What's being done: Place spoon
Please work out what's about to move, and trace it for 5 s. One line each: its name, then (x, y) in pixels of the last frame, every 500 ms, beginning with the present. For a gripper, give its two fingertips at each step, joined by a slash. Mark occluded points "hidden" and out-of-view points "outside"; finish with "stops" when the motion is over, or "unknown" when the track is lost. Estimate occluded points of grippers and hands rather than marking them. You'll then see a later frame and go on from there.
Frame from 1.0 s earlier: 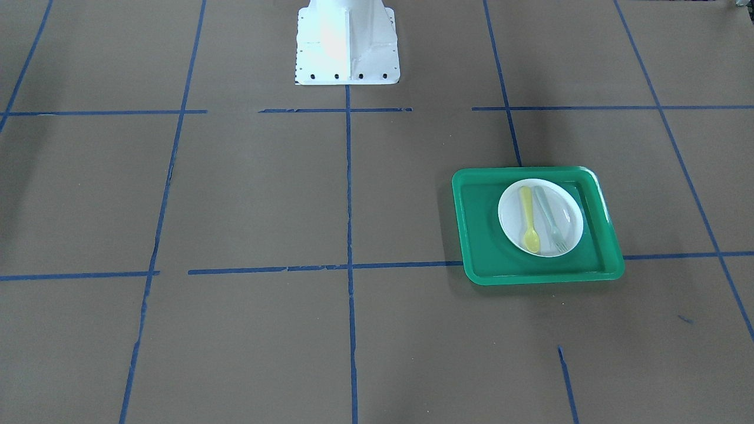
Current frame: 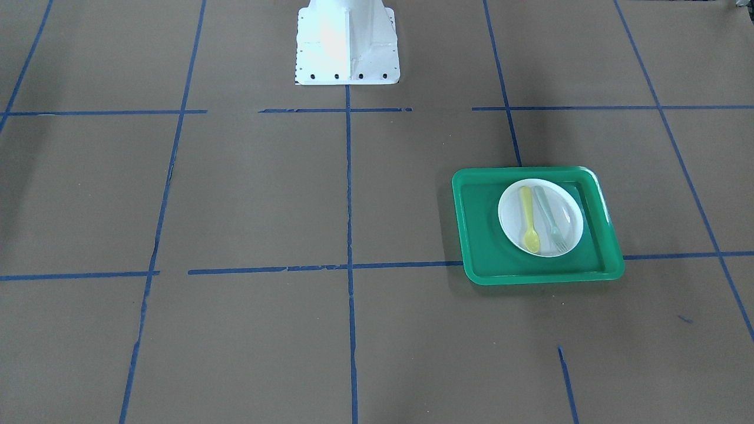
robot's left gripper: outside outside (729, 177)/(683, 169) (628, 196)/(586, 189) (572, 215)/(533, 208) (546, 224)/(519, 219) (539, 226)/(522, 223) (539, 226)/(522, 224) (536, 225)/(520, 223) (531, 224)/(525, 223) (534, 224)/(528, 224)

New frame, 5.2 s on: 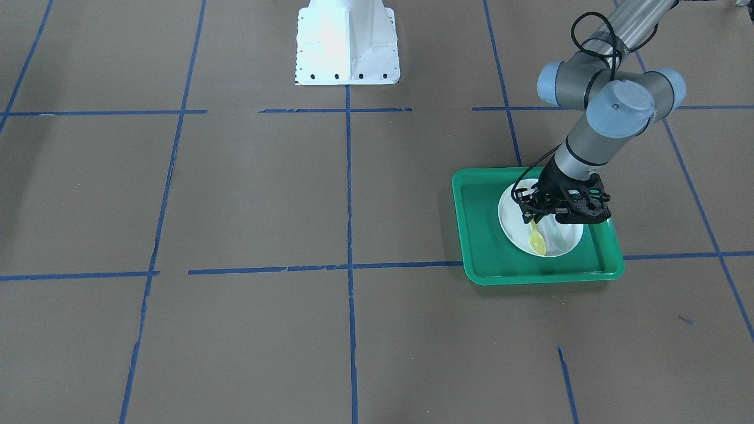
yellow plastic spoon: (533, 224) (510, 223) (488, 222) stops
robot's left gripper: (524, 226)/(517, 226) (489, 221)/(483, 222) (483, 225)/(476, 226) (499, 226)/(467, 229) (521, 216)/(479, 219) (639, 209)/(592, 210) outside/(748, 174) outside outside outside outside

